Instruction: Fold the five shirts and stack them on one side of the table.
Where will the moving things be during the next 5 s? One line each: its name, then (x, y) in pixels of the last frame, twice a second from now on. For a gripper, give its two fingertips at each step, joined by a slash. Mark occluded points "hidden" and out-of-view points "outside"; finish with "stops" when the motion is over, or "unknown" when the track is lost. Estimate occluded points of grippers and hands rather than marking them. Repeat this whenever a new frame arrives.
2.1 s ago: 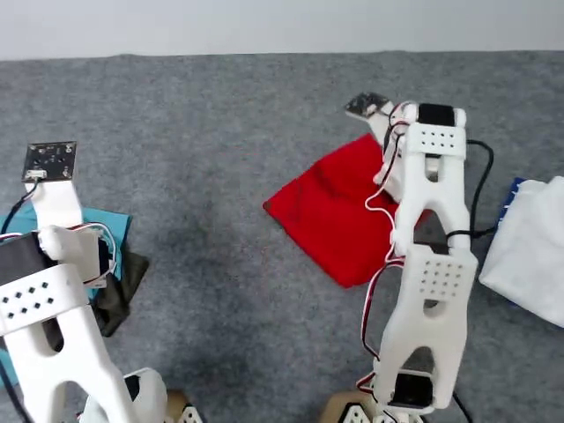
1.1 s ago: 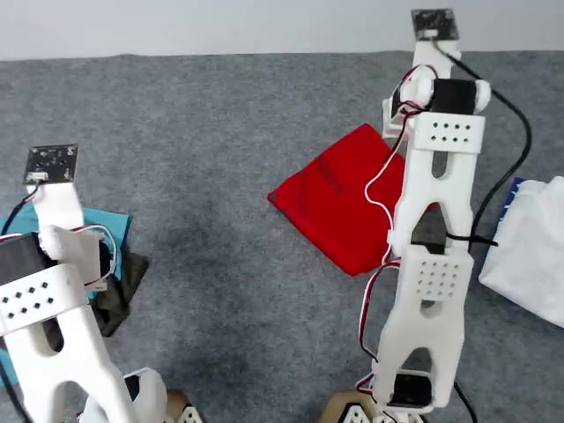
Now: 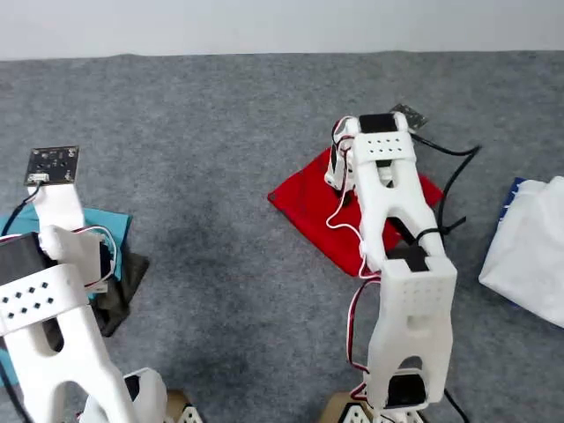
folded red shirt: (358, 197) (357, 197) (367, 194) (384, 201) (433, 214) (482, 227) (531, 240) (536, 244) (541, 247) (546, 251) (541, 255)
right gripper: (347, 201)/(393, 231) (348, 204)/(386, 229) (377, 201)/(388, 208) (407, 201)/(418, 204) (459, 217)/(466, 221) (512, 233)/(515, 239) (562, 249)/(562, 256) (562, 250)/(562, 257) (562, 252)/(562, 259) (562, 254)/(562, 261) (530, 236)/(547, 251)

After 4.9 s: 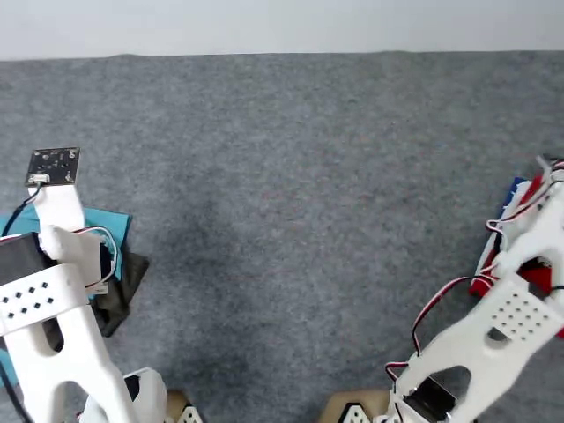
teal shirt: (49, 273) (49, 273) (49, 273) (49, 273) (49, 273) (49, 273) (49, 273) (49, 273) (49, 273) (49, 273) (49, 245)
left gripper: (74, 263)/(83, 262) (74, 263)/(83, 262) (74, 263)/(83, 262) (74, 263)/(83, 262) (74, 263)/(83, 262) (74, 263)/(83, 262) (67, 262)/(83, 262) (49, 260)/(83, 264) (41, 260)/(80, 269) (60, 262)/(74, 267) (55, 197)/(64, 199)
right gripper: (522, 236)/(543, 252) (562, 234)/(562, 249) (562, 238)/(562, 252) (562, 282)/(562, 297) (562, 280)/(562, 295) (546, 217)/(552, 228) (515, 190)/(531, 199) (506, 199)/(522, 206) (479, 250)/(494, 255) (475, 266)/(490, 271) (475, 269)/(490, 273)

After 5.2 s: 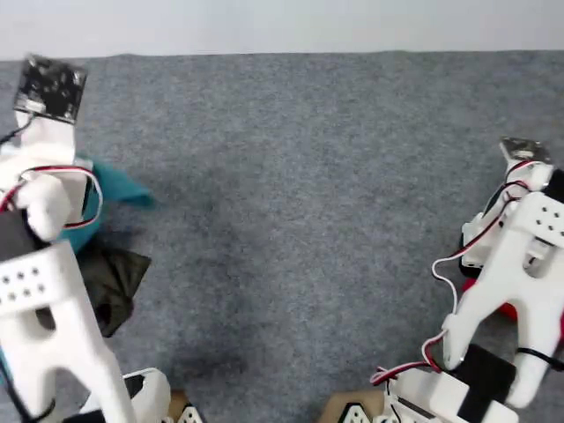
teal shirt: (49, 231) (145, 205) (219, 194) (201, 241) (200, 243) (192, 245) (192, 245) (193, 242) (236, 215) (294, 187) (282, 204)
left gripper: (51, 164)/(60, 166) (95, 83)/(110, 97) (126, 47)/(144, 68) (104, 196)/(115, 197) (48, 245)/(79, 247) (13, 266)/(44, 263) (19, 271)/(48, 267) (19, 271)/(48, 267) (20, 272)/(48, 268) (23, 275)/(50, 271) (26, 279)/(53, 275)
right gripper: (476, 269)/(491, 273) (474, 273)/(489, 277) (463, 274)/(478, 276) (416, 261)/(434, 257) (339, 254)/(361, 240) (289, 247)/(317, 224) (277, 265)/(300, 245) (282, 240)/(291, 234) (302, 146)/(311, 141) (307, 97)/(315, 91) (243, 153)/(249, 145)

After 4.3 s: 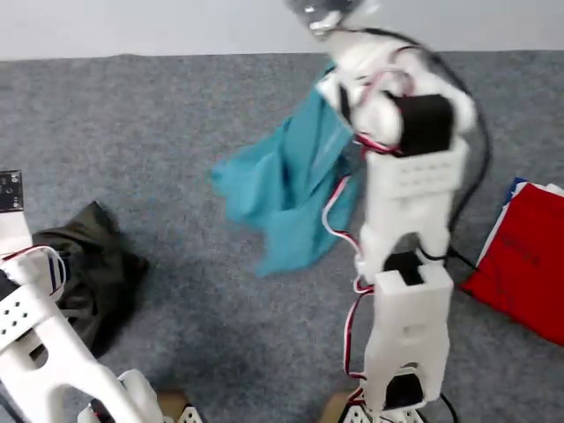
teal shirt: (300, 181) (287, 197) (274, 214) (280, 212) (278, 213) (274, 216) (273, 219) (272, 223) (271, 224) (267, 219) (267, 217)
left gripper: (21, 273)/(49, 270) (25, 277)/(52, 274) (28, 281)/(55, 278) (34, 275)/(61, 273) (44, 269)/(70, 268) (51, 266)/(76, 267) (53, 267)/(78, 267) (56, 267)/(81, 268) (56, 267)/(81, 268) (59, 270)/(84, 271) (62, 269)/(87, 270)
right gripper: (333, 75)/(342, 70) (269, 130)/(276, 124) (204, 186)/(210, 178) (218, 189)/(225, 178) (250, 231)/(265, 210) (272, 259)/(292, 233) (279, 261)/(299, 237) (286, 264)/(307, 241) (323, 258)/(339, 246) (316, 208)/(326, 202) (318, 202)/(331, 194)

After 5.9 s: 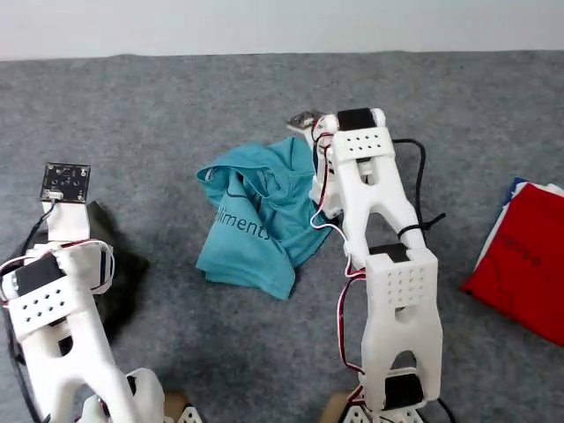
teal shirt: (268, 217) (268, 217) (268, 216) (278, 209) (290, 207) (294, 211) (294, 211) (294, 211) (299, 203) (284, 189) (256, 194)
left gripper: (67, 266)/(92, 268) (67, 266)/(92, 268) (67, 265)/(92, 266) (78, 245)/(106, 248) (152, 246)/(183, 261) (212, 271)/(244, 296) (208, 280)/(241, 306) (225, 286)/(232, 292) (222, 249)/(230, 254) (136, 181)/(144, 182) (55, 138)/(67, 145)
right gripper: (331, 217)/(354, 201) (315, 227)/(333, 214) (314, 221)/(327, 212) (350, 178)/(359, 173) (381, 161)/(389, 156) (389, 169)/(398, 164) (389, 169)/(398, 164) (390, 168)/(399, 163) (393, 165)/(402, 159) (433, 139)/(443, 135) (478, 136)/(488, 132)

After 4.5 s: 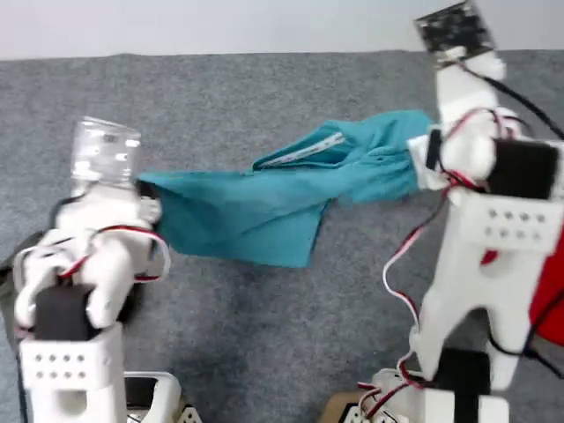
teal shirt: (284, 189) (256, 194) (247, 217) (381, 226) (370, 242) (376, 245) (376, 245) (376, 245) (375, 238) (348, 225) (322, 217)
left gripper: (136, 181)/(144, 182) (55, 138)/(67, 145) (63, 166)/(74, 171) (0, 163)/(2, 146) (130, 220)/(179, 236) (251, 243)/(280, 273) (295, 253)/(314, 273) (339, 262)/(348, 273) (342, 240)/(348, 246) (271, 204)/(278, 210) (210, 187)/(217, 192)
right gripper: (433, 139)/(443, 135) (478, 136)/(488, 132) (464, 145)/(474, 141) (467, 130)/(481, 125) (434, 136)/(445, 131) (492, 155)/(502, 154) (493, 155)/(504, 155) (495, 156)/(505, 155) (495, 156)/(506, 155) (483, 157)/(494, 156) (471, 159)/(482, 158)

